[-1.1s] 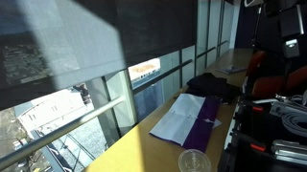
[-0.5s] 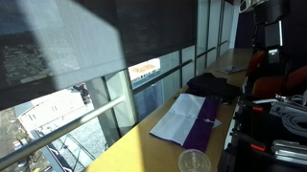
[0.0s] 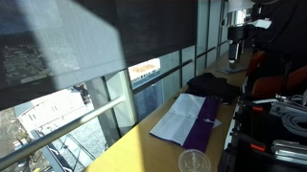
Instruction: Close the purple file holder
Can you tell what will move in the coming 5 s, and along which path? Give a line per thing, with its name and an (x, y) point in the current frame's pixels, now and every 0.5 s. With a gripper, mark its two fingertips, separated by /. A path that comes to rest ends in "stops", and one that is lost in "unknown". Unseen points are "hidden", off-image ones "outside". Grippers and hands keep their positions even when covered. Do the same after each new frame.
gripper: (236, 63)/(232, 68) (213, 66)/(207, 71) (206, 69)/(200, 74) (206, 71)/(199, 75) (199, 75)/(192, 79) (194, 85)/(187, 88) (192, 87)/(186, 89) (190, 89)/(184, 90) (188, 94)/(183, 95) (186, 95)/(184, 96) (182, 89)/(182, 89)

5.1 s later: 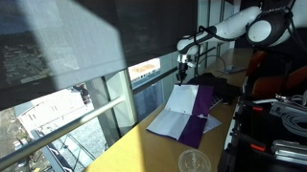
purple file holder with white papers: (183, 115) (186, 107) (190, 98) (193, 96) (197, 99) (202, 102) (198, 100) (193, 100) (191, 105) (191, 111) (191, 116)
gripper: (180, 86)/(180, 86) (176, 73)/(176, 73) (174, 71)/(174, 72) (171, 75)/(171, 75) (172, 78)/(172, 78) (180, 80)/(180, 80) (180, 74)/(180, 75) (176, 74)/(176, 74) (172, 77)/(172, 79) (172, 69)/(169, 75) (192, 68)/(189, 71)

